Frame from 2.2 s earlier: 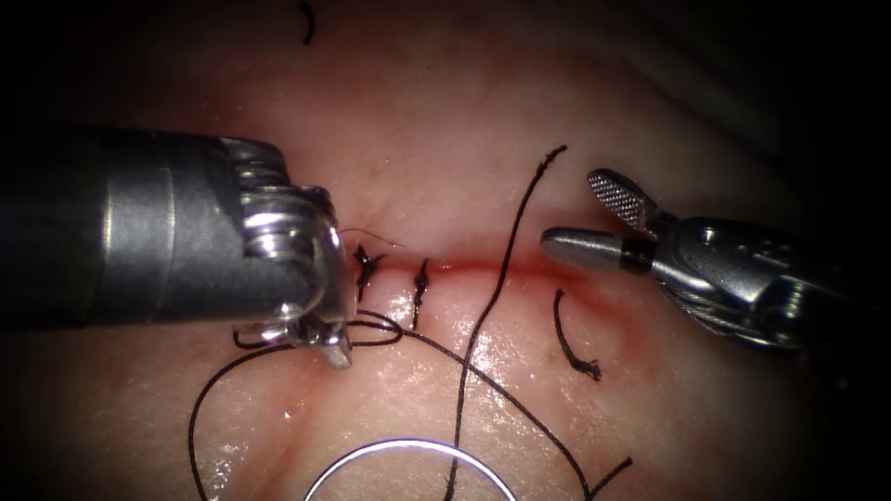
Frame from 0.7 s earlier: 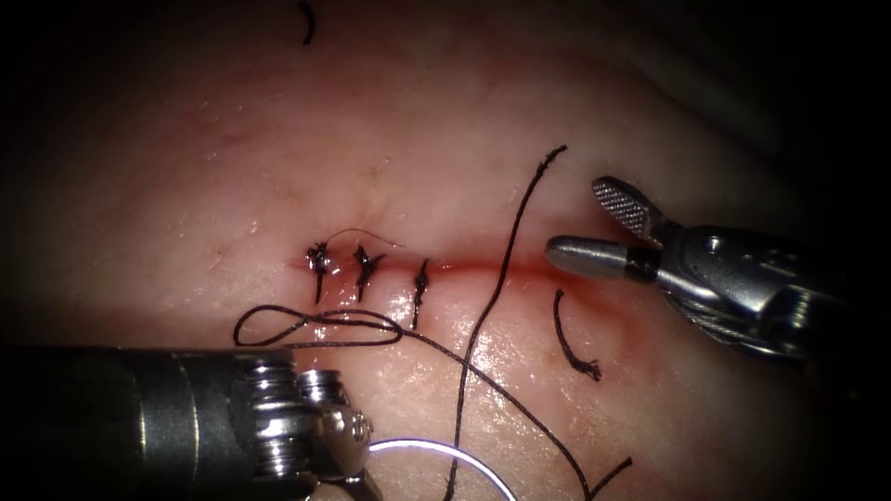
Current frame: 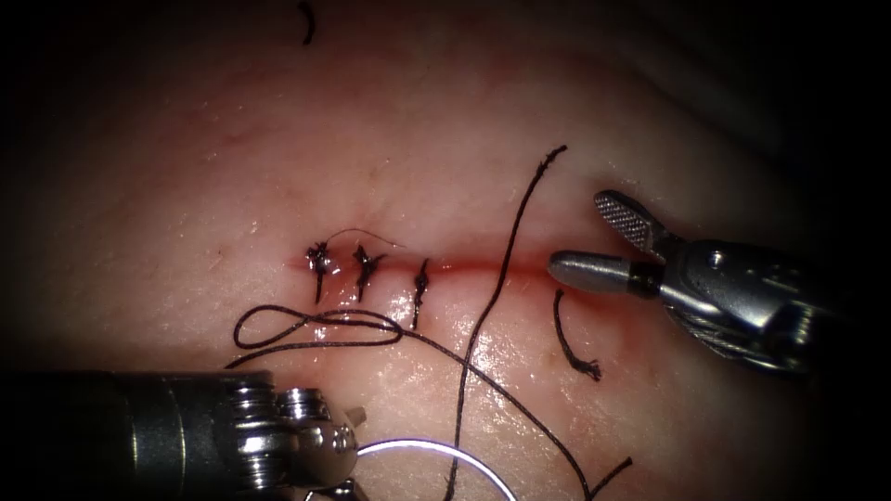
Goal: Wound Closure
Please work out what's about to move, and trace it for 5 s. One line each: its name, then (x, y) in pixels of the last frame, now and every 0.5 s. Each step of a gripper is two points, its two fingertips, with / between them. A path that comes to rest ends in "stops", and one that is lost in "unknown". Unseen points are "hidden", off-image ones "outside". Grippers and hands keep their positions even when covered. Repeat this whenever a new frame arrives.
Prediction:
curved metal suture needle: (414, 480) (394, 487) (389, 435) (388, 364) (406, 305) (427, 250) (449, 223) (472, 239) (481, 246) (486, 251) (491, 256)
black suture thread: (373, 387) (367, 389) (381, 389) (390, 374) (388, 343) (383, 309) (382, 287) (386, 286) (388, 287) stops
left gripper: (365, 499)/(361, 416) (358, 482)/(351, 452) (346, 424)/(341, 410) (335, 367)/(332, 357) (366, 329)/(363, 325) (408, 295)/(405, 297) (443, 285)/(440, 292) (468, 312)/(464, 319) (476, 320)/(472, 327) (480, 324)/(475, 331) (483, 328)/(479, 335)
right gripper: (550, 263)/(597, 195) (552, 272)/(601, 202) (604, 276)/(648, 205) (650, 278)/(691, 207) (626, 308)/(662, 231) (585, 345)/(616, 260) (550, 344)/(577, 255) (523, 286)/(546, 201) (496, 263)/(520, 183) (470, 250)/(495, 174) (443, 237)/(471, 164)

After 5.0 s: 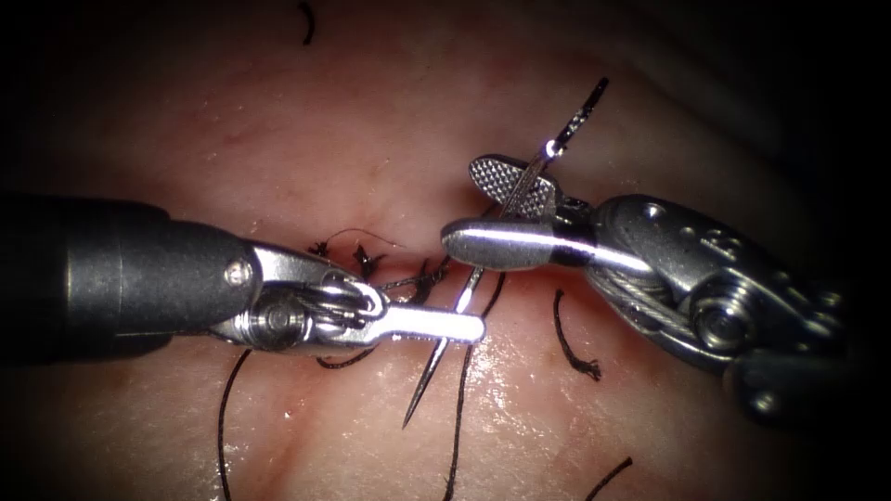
curved metal suture needle: (491, 256) (496, 259) (544, 245) (565, 227) (545, 202) (525, 177) (511, 173) (507, 183) (503, 198) (499, 211) (496, 224)
black suture thread: (391, 292) (393, 294) (416, 285) (418, 283) (409, 272) (400, 262) (394, 266) (392, 274) (392, 284) (393, 290) (394, 293)
left gripper: (483, 328)/(479, 335) (484, 328)/(480, 335) (476, 333)/(482, 349) (535, 390)/(535, 376) (509, 347)/(507, 333) (483, 305)/(479, 291) (481, 310)/(478, 298) (482, 325)/(479, 315) (478, 340)/(475, 330) (474, 347)/(472, 337) (474, 347)/(471, 337)
right gripper: (443, 237)/(471, 164) (447, 212)/(455, 184) (501, 198)/(510, 173) (515, 178)/(518, 152) (499, 147)/(501, 121) (482, 116)/(485, 90) (469, 119)/(471, 92) (464, 135)/(466, 106) (463, 147)/(466, 119) (461, 157)/(463, 130) (458, 169)/(459, 142)

